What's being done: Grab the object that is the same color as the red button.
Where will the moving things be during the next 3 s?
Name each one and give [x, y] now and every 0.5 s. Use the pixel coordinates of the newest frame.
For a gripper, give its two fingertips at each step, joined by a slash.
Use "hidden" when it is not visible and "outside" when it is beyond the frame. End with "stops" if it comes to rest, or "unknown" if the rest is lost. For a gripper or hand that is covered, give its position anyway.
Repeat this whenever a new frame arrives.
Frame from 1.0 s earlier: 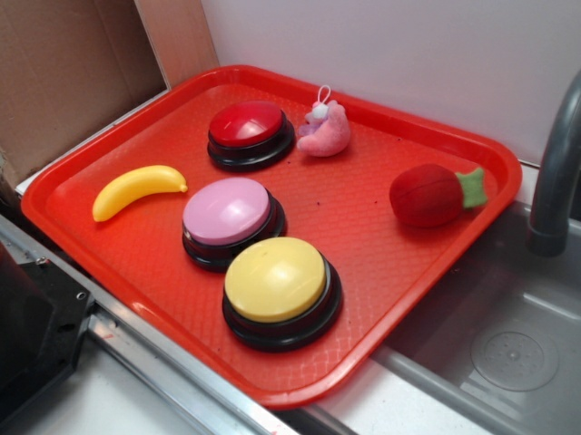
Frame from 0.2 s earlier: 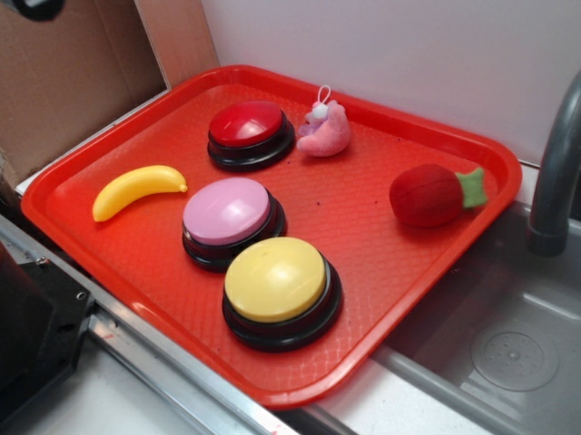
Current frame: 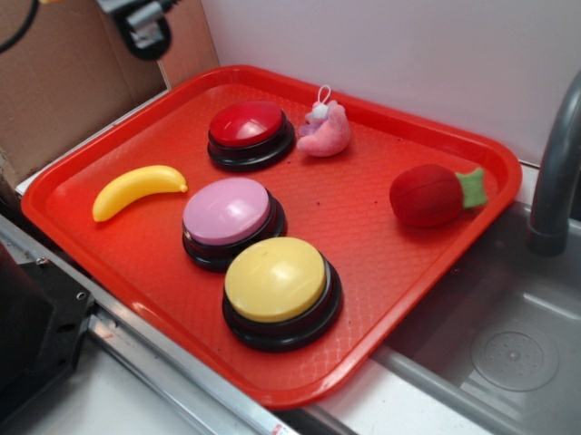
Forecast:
red plush vegetable with green top: [436, 195] [436, 195] [436, 195] [435, 194] [430, 193] [359, 139] [249, 53]
robot's right gripper: [117, 15]/[144, 39] [284, 88]/[318, 129] [373, 154]/[410, 198] [415, 179]/[451, 225] [419, 190]/[448, 223] [383, 178]/[409, 201] [233, 59]/[266, 70]

